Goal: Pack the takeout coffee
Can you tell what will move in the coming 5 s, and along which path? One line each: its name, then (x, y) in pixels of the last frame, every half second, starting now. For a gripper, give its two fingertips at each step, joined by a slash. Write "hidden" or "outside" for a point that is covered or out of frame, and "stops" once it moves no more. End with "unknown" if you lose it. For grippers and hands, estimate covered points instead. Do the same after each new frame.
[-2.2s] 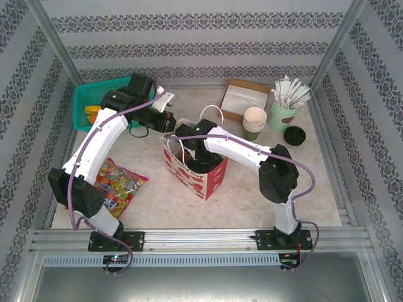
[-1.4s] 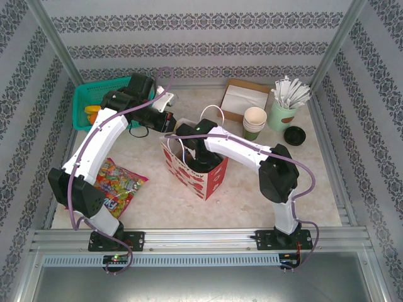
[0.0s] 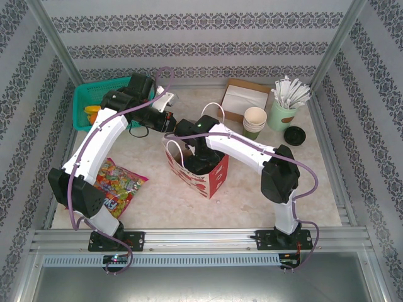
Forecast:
paper bag with red print: (196, 157) (196, 157) (196, 157) (196, 157) (196, 157) (196, 156) (195, 151) stops
robot's left gripper: (176, 127)/(176, 128) (176, 127)/(176, 127) (176, 127)/(176, 127) (176, 127)/(176, 127) (176, 127)/(176, 127) (177, 127)/(177, 127) (169, 128)/(170, 128) (166, 132)/(167, 131) (164, 130)/(169, 129) (143, 126)/(162, 123) (128, 122)/(152, 116)
robot's right gripper: (196, 176)/(216, 165) (194, 171)/(215, 160) (192, 157)/(214, 146) (194, 139)/(218, 130) (227, 144)/(250, 148) (221, 155)/(236, 162) (216, 140)/(223, 142) (214, 130)/(218, 130) (216, 128)/(225, 128) (243, 105)/(267, 109) (278, 100)/(298, 105)

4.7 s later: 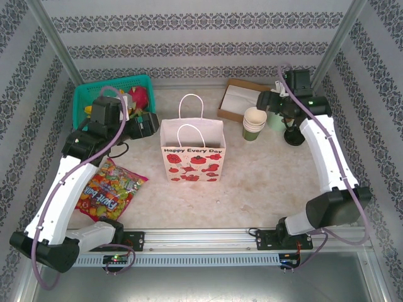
white wrapped straw: hidden hidden hidden (285, 98) (283, 101) (283, 96) (249, 111) (208, 117) (180, 129) (175, 144) (182, 147)
robot's left gripper: (132, 125)/(155, 121) (127, 121)/(151, 114) (130, 121)/(153, 114) (131, 122)/(154, 114) (133, 122)/(155, 115) (129, 123)/(151, 113) (130, 130)/(152, 119) (131, 133)/(152, 122) (133, 138)/(154, 128) stops
robot's right gripper: (262, 102)/(286, 108) (278, 94)/(293, 97) (277, 95)/(287, 97) (281, 98)/(285, 98) (286, 94)/(286, 94) (289, 84)/(289, 84) (263, 104)/(264, 103) (218, 105)/(219, 105) (178, 117)/(178, 117) (178, 129)/(179, 129) (189, 134)/(194, 128)

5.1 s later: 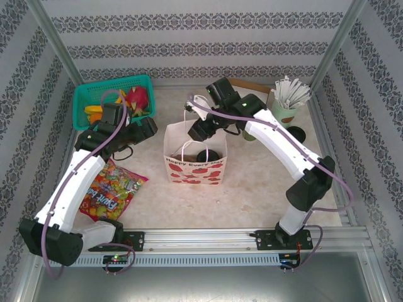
paper bag with red print: (195, 152) (195, 150) (195, 150) (177, 148) (171, 145) (167, 143) (167, 143) (167, 144) (164, 144) (157, 143) (149, 142)
coffee cup with black lid: (207, 160) (207, 159) (207, 159) (190, 156) hidden hidden hidden hidden hidden hidden (163, 151)
white wrapped straw: (183, 148) (203, 147) (203, 147) (189, 143) (185, 139) (183, 137) (183, 138) (183, 139) (179, 139) (170, 140) (161, 140)
cardboard napkin box: (244, 103) (244, 103) (244, 103) (244, 103) (244, 103) (242, 103) (230, 107) (218, 111) (211, 114) stops
white paper napkin: (244, 102) (244, 102) (244, 102) hidden hidden (242, 103) (230, 107) (218, 111) (211, 113) stops
robot's left gripper: (131, 138)/(153, 128) (152, 133)/(169, 130) (163, 132)/(168, 131) (148, 132)/(148, 132) (133, 131)/(134, 131) (138, 131)/(139, 131) (140, 130)/(141, 130) (140, 130)/(140, 130) (134, 128)/(134, 128) (134, 128)/(134, 128) (122, 122)/(123, 122)
robot's right gripper: (190, 134)/(196, 127) (195, 135)/(206, 120) (216, 111)/(239, 105) (212, 102)/(234, 104) (208, 106)/(226, 105) (214, 110)/(223, 109) (211, 109)/(212, 109) (193, 121)/(193, 121) (194, 134)/(194, 134) (191, 133)/(196, 132) (203, 121)/(215, 116)

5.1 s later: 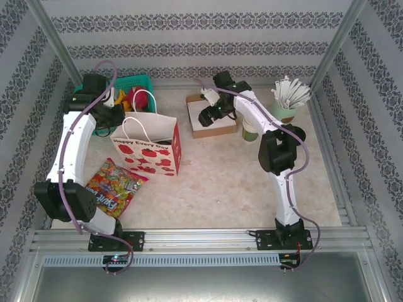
paper bag with red print: (148, 142) (148, 140) (148, 137) (151, 138) (160, 143) (169, 149) stops
coffee cup with black lid: (163, 151) hidden hidden hidden (174, 154) (183, 159) stops
white wrapped straw: (159, 140) (160, 137) (161, 135) (164, 136) (171, 142) (179, 148) stops
cardboard napkin box: (212, 115) (210, 123) (208, 130) (217, 146) (227, 159) stops
white paper napkin: (212, 115) (210, 122) (208, 130) (217, 146) (227, 159) (229, 160) (228, 160) (227, 160) (226, 160) (224, 146) (215, 130)
robot's left gripper: (120, 121)/(121, 121) (114, 119)/(115, 119) (119, 120)/(121, 119) (124, 118)/(125, 118) (140, 119)/(140, 119) (145, 125)/(145, 125) (138, 131)/(145, 127) (130, 128)/(144, 123) (125, 127)/(147, 119) (134, 116)/(155, 117) (157, 103)/(172, 122)
robot's right gripper: (203, 123)/(216, 115) (206, 137)/(210, 130) (198, 146)/(199, 144) (207, 169)/(209, 167) (216, 186)/(221, 179) (222, 163)/(240, 160) (221, 167)/(230, 165) (223, 164)/(228, 163) (227, 163)/(228, 163) (228, 145)/(228, 145) (215, 124)/(215, 124)

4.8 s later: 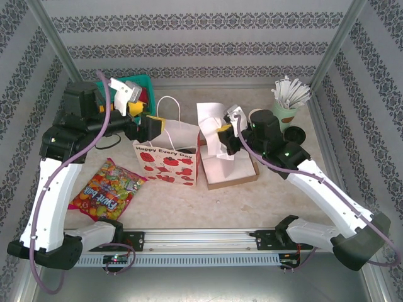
white paper napkin: (215, 131) (215, 129) (217, 132) (228, 150) (234, 161) (236, 163) (232, 155) (227, 146) (209, 127) (212, 125) (213, 125)
robot's left gripper: (148, 107)/(165, 122) (169, 103)/(185, 117) (201, 107)/(208, 110) (220, 118)/(221, 118) (231, 133)/(231, 133) (231, 135)/(231, 135) (224, 117)/(238, 124) (214, 117)/(219, 141) (217, 125)/(218, 140) (213, 131)/(213, 132) (206, 136)/(206, 137)
robot's right gripper: (218, 132)/(218, 131) (216, 129)/(216, 129) (216, 134)/(217, 134) (241, 145)/(261, 144) (254, 163)/(270, 175) (248, 165)/(254, 169) (252, 153)/(252, 154) (228, 139)/(228, 138) (210, 121)/(210, 120) (224, 121)/(235, 101) (213, 131)/(214, 106)

